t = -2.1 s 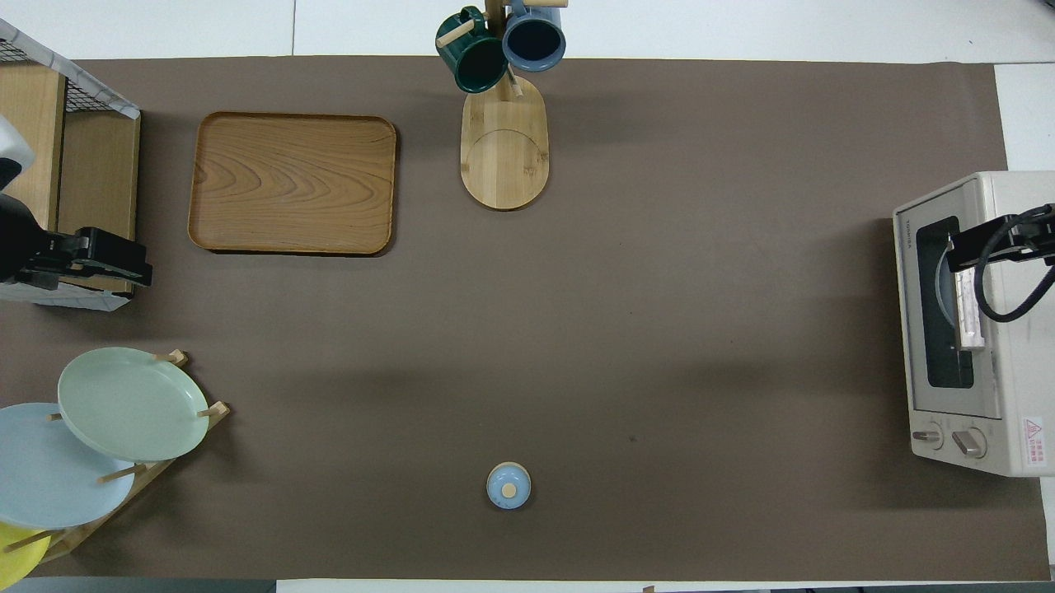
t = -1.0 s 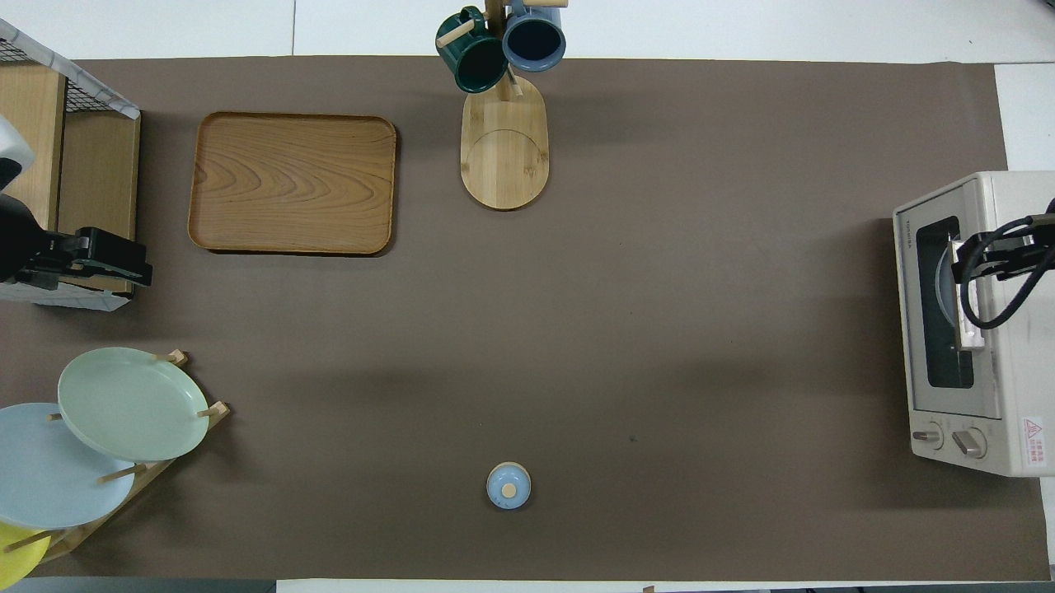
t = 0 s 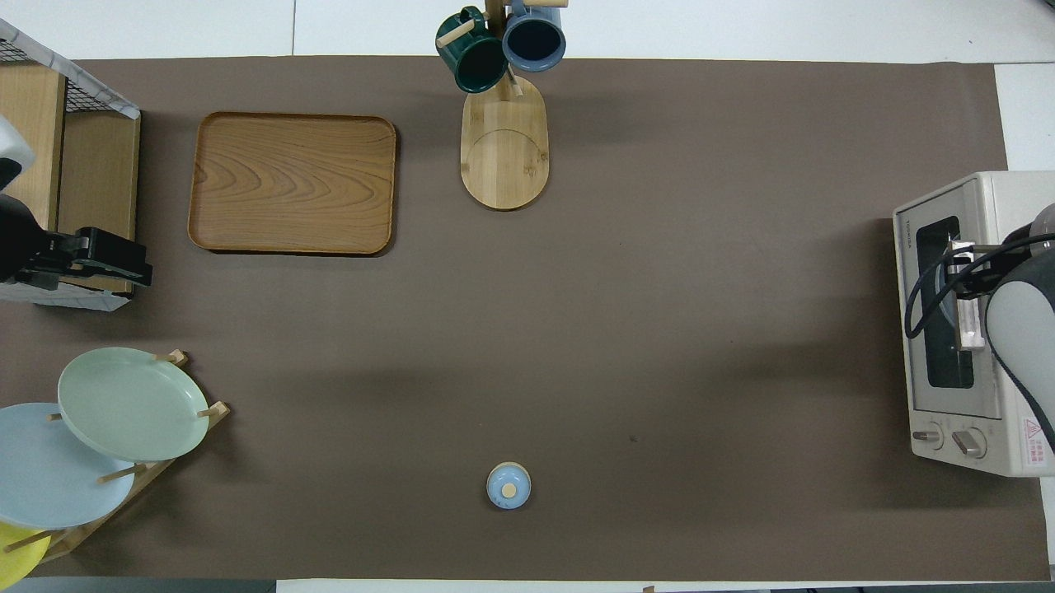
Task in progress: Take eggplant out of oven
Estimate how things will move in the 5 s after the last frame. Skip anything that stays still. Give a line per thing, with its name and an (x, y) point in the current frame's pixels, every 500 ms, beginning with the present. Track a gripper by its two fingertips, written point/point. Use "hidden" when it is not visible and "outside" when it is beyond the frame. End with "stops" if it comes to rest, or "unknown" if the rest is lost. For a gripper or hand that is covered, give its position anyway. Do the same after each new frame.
toaster oven door: (948, 300) (948, 300) (921, 301) (888, 304) (857, 308) stops
light blue plate: (986, 287) (986, 287) (986, 287) hidden hidden (986, 287) hidden (931, 280) (924, 278) (920, 278) hidden
robot's right gripper: (963, 290)/(962, 290) (975, 297)/(974, 297) (940, 297)/(939, 298) (828, 297)/(827, 297) (792, 303)/(792, 303) (757, 303)/(754, 303) (834, 283)/(798, 282) (894, 283)/(860, 286) (874, 294)/(848, 297) (857, 299)/(855, 300) (710, 295)/(708, 296)

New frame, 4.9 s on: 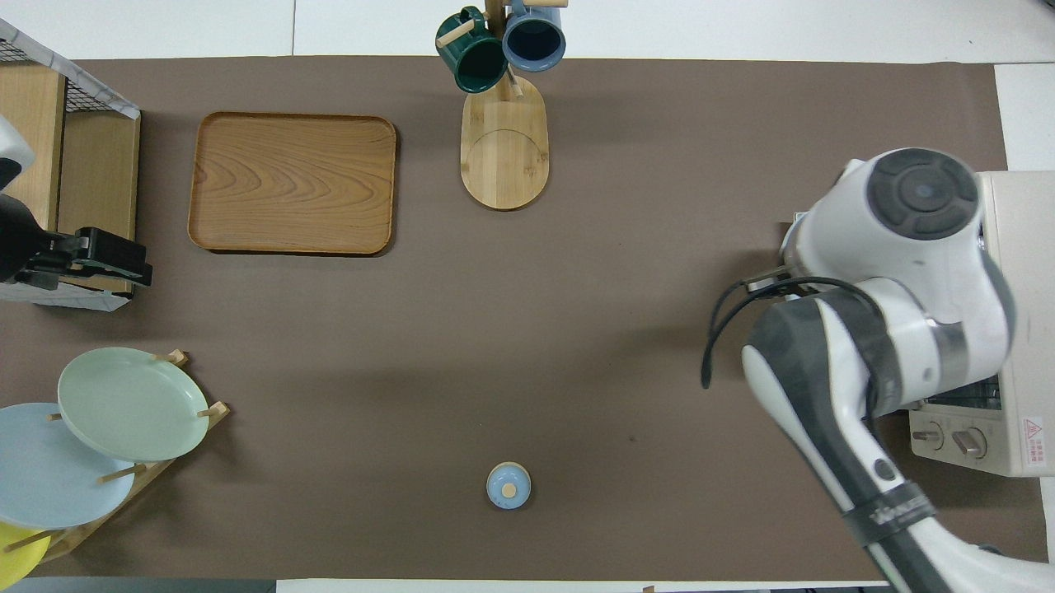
toaster oven door: (854, 310) (854, 310) (854, 310) (854, 310) (854, 310) (854, 310) (854, 310) (854, 310) (854, 310) (854, 310) (887, 305)
light blue plate: hidden (636, 300) (522, 330) (514, 334) stops
dark purple eggplant: hidden (653, 291) (542, 323) (534, 330) hidden (532, 336) stops
robot's left gripper: (139, 272)/(51, 277) (139, 272)/(51, 277) (139, 272)/(51, 277) (139, 272)/(51, 277) (139, 272)/(51, 277) (139, 272)/(51, 277) (155, 274)/(67, 277) (355, 283)/(279, 280) (484, 303)/(421, 295) (538, 318)/(480, 311) (551, 325)/(501, 320)
robot's right gripper: (752, 290)/(750, 290) (556, 318)/(554, 318) (461, 336)/(460, 336) (452, 339)/(451, 339) (471, 315)/(455, 314) (630, 259)/(629, 259) (721, 277)/(721, 277) (760, 289)/(760, 289) (785, 288)/(783, 288) (799, 283)/(797, 284) (899, 251)/(897, 252)

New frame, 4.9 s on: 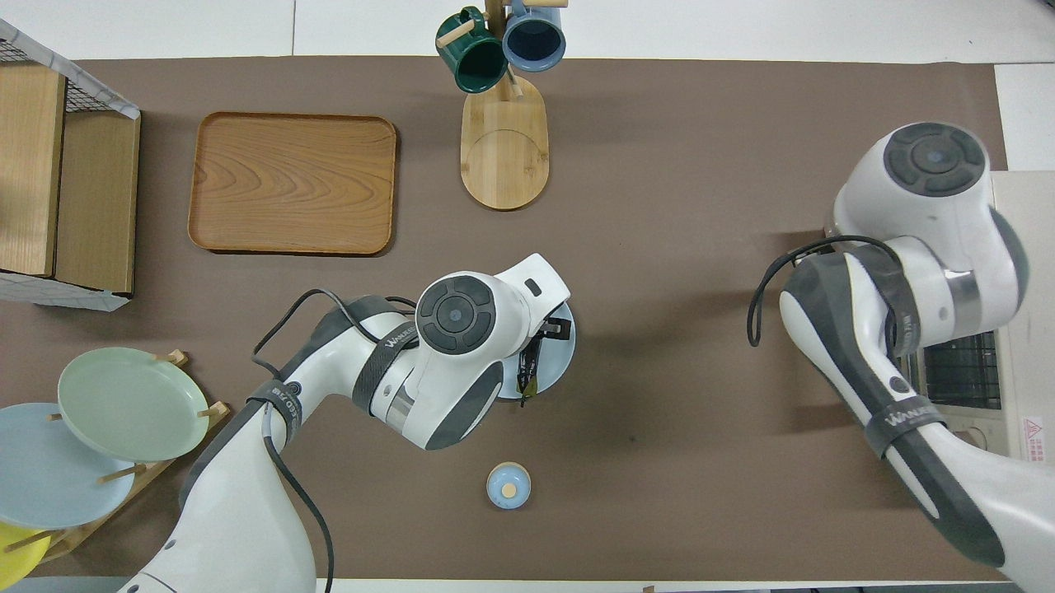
toaster oven door: (874, 306) (932, 300) (945, 300) stops
dark purple eggplant: (532, 336) (531, 335) (509, 323) (395, 253) (287, 187) stops
robot's left gripper: (551, 324)/(497, 319) (537, 322)/(515, 319) (485, 284)/(463, 284) (324, 205)/(302, 207) (293, 173)/(273, 176) (289, 173)/(268, 174) (299, 161)/(243, 166) (261, 143)/(197, 152) (197, 187)/(118, 197) (192, 269)/(108, 279) (200, 280)/(115, 288)
robot's right gripper: (879, 253)/(877, 254) (940, 258)/(936, 260) (1002, 259)/(989, 261) (1015, 247)/(948, 260) (1019, 260)/(930, 275) (1026, 267)/(938, 277) stops

